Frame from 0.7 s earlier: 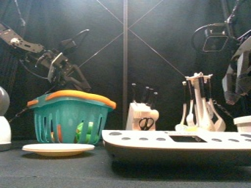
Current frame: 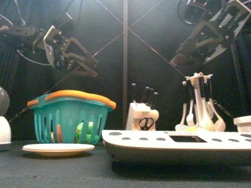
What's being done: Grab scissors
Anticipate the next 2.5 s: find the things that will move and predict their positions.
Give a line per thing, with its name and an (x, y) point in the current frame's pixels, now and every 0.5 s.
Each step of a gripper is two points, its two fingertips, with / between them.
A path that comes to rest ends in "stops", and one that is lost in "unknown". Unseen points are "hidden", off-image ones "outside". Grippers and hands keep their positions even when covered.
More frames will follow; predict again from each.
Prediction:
left gripper: (97, 63)/(96, 75) (95, 60)/(95, 73) (91, 59)/(92, 73) (89, 61)/(91, 75) (88, 62)/(90, 76) (88, 62)/(90, 77)
right gripper: (171, 62)/(174, 66) (149, 90)/(152, 91) (147, 114)/(149, 112) (145, 129)/(148, 125) (144, 130)/(147, 126) (144, 130)/(146, 126)

